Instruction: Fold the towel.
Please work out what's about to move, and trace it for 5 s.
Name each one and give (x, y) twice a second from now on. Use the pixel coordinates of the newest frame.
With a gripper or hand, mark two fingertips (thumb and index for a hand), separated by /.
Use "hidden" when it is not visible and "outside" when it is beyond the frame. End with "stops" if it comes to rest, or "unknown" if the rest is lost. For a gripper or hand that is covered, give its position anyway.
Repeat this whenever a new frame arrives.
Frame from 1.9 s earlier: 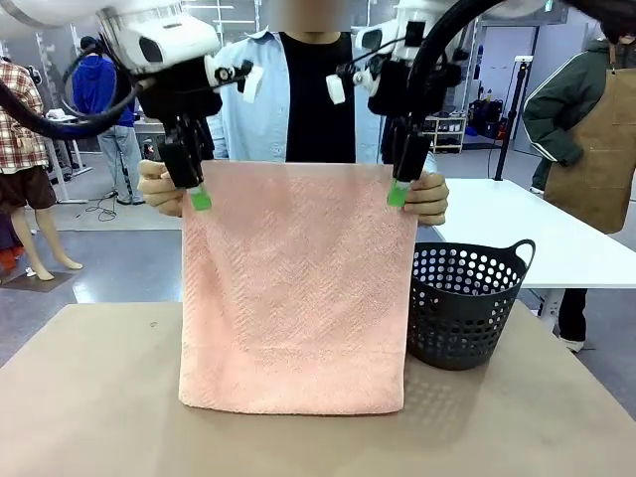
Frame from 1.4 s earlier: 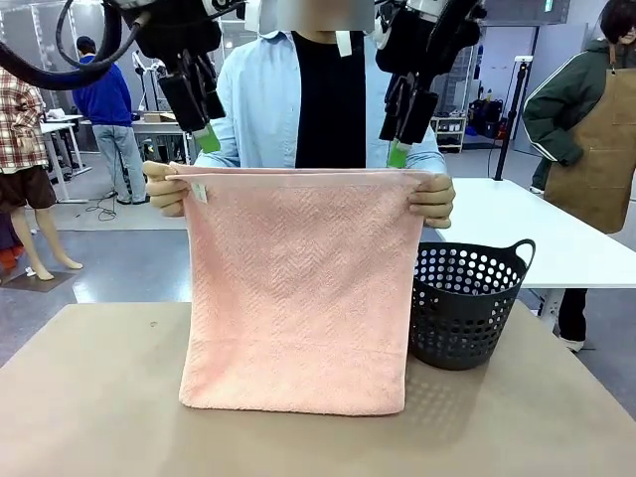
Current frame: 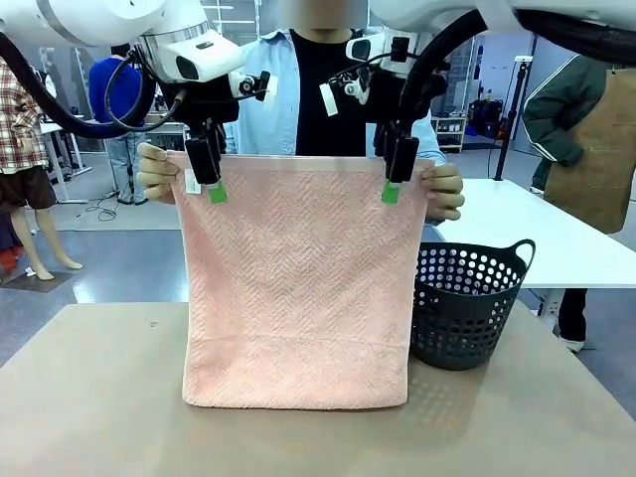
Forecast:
pink towel: (299, 280) (297, 280) (297, 281) (296, 282) (296, 282) (296, 282) (295, 277) (293, 240) (293, 231) (293, 223) (293, 222)
hand on the left: (171, 154)/(166, 156) (170, 154)/(165, 156) (168, 157)/(163, 160) (166, 159)/(161, 163) (177, 254)/(173, 264) (189, 349)/(185, 366) (192, 353)/(188, 373) (218, 309)/(218, 323) (202, 248)/(200, 259) (187, 187)/(182, 195) (172, 155)/(163, 166)
hand on the right: (426, 165)/(421, 174) (424, 163)/(419, 173) (422, 165)/(416, 174) (419, 167)/(413, 176) outside outside outside (378, 302)/(376, 316) (391, 244)/(392, 255) (405, 187)/(409, 194) (416, 156)/(423, 164)
robot's left gripper: (221, 201)/(227, 173) (224, 203)/(226, 195) stops
robot's right gripper: (380, 181)/(387, 202) (379, 193)/(381, 199) (381, 197)/(382, 199) stops

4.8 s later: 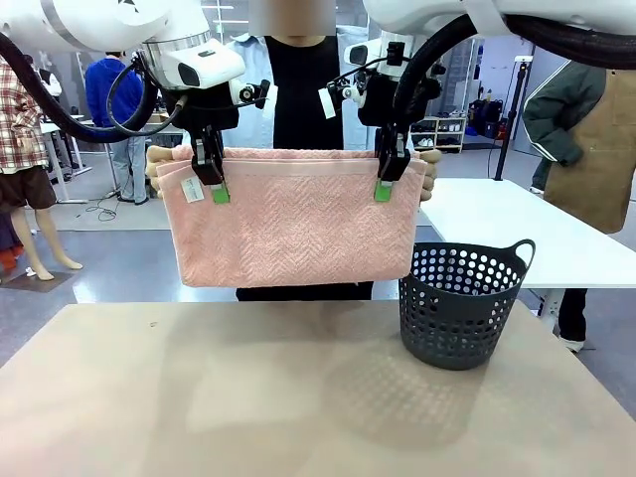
pink towel: (293, 219) (293, 228) (292, 226) (293, 223) (294, 220) (290, 214) (284, 207) (261, 278) (239, 317) (218, 349) (245, 359)
hand on the left: (178, 150)/(172, 156) (163, 163)/(150, 180) (171, 157)/(174, 178) (172, 157)/(178, 178) (171, 156)/(183, 176) (168, 158)/(183, 178) (164, 163)/(181, 184) (160, 260)/(155, 276) (152, 298)/(139, 306) (144, 321)/(125, 321) (235, 325)/(225, 338)
hand on the right: (413, 152)/(419, 157) (420, 163)/(428, 174) (413, 160)/(406, 174) (412, 158)/(406, 172) (413, 158)/(406, 169) (407, 158)/(399, 167) (396, 157)/(387, 168) (358, 251)/(358, 271) (331, 296)/(339, 314) (306, 328)/(321, 342) (310, 334)/(321, 347)
robot's left gripper: (225, 201)/(225, 199) (225, 201)/(225, 199) (225, 201)/(225, 199) (225, 202)/(225, 198) (224, 197)/(227, 184) (202, 135)/(201, 109) (121, 95)/(109, 77) outside outside outside outside
robot's right gripper: (380, 199)/(381, 200) (380, 199)/(381, 200) (380, 199)/(381, 200) (380, 198)/(381, 200) (381, 178)/(387, 194) (419, 125)/(424, 141) (496, 119)/(503, 118) (554, 131)/(563, 124) (589, 116)/(587, 119) (596, 126)/(585, 135) (599, 123)/(589, 131)

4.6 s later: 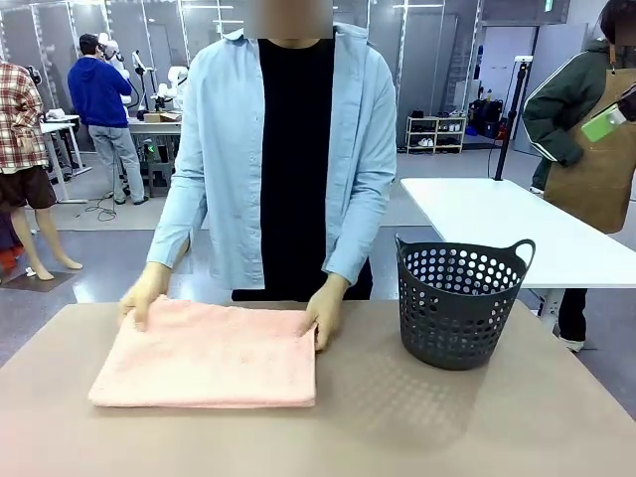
pink towel: (214, 355) (253, 360) (267, 362) (270, 371) (273, 377) stops
black perforated basket: (460, 303) (460, 303) (460, 303) (460, 303) (460, 303) (460, 303) (476, 286) (478, 202) (487, 186) (491, 187) (492, 188)
hand on the left: (142, 326)/(122, 324) (259, 325)/(251, 342) (281, 314)/(276, 337) (260, 319)/(264, 344) (301, 306)/(301, 338) (374, 271)/(356, 313) (430, 234)/(415, 277) (473, 186)/(467, 204) (449, 206)/(444, 220) (432, 229)/(425, 243) (422, 248)/(412, 262)
hand on the right: (301, 334)/(318, 348) (312, 335)/(322, 347) (307, 335)/(320, 348) (322, 336)/(335, 346) (356, 309)/(366, 317) (389, 263)/(397, 272) (423, 222)/(432, 230) outside (460, 169)/(462, 188) outside outside
robot's left gripper: outside outside outside outside outside outside (12, 144)/outside (83, 249)/(55, 274) (119, 300)/(95, 330) (123, 302)/(99, 331) (159, 336)/(132, 364)

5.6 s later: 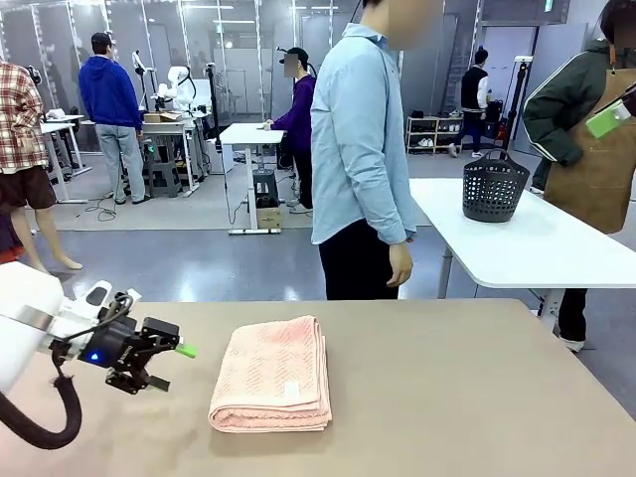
pink towel: (272, 377) (272, 377) (272, 377) (274, 376) (278, 375) (272, 371) (250, 362) (228, 352) (182, 344) (128, 341) (109, 356)
hand on the left: (408, 271)/(396, 285) (371, 271)/(359, 284) (334, 270)/(321, 284) (329, 264)/(316, 277) (345, 254)/(334, 267) (356, 248)/(345, 260) (358, 246)/(347, 258) stops
robot's left gripper: (195, 355)/(170, 385) (226, 353)/(204, 383) (236, 354)/(215, 385) (247, 368)/(245, 371) (251, 365)/(248, 369) (254, 360)/(251, 364) (253, 361)/(250, 365) (229, 340)/(226, 344) (156, 301)/(154, 306) (105, 318)/(102, 322) (81, 340)/(78, 346)

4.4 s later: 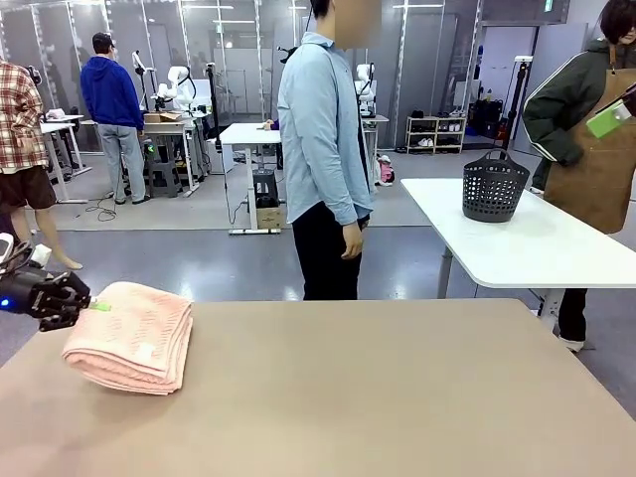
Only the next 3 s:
pink towel: (132, 338) (113, 354) (103, 358) stops
hand on the left: (359, 247)/(348, 258) (361, 246)/(350, 258) (362, 247)/(351, 259) (366, 249)/(355, 261) (374, 251)/(363, 263) (382, 252)/(371, 264) (389, 252)/(379, 265)
robot's left gripper: (110, 312)/(107, 317) (86, 336)/(83, 341) (77, 337)/(64, 358) (73, 323)/(53, 345) stops

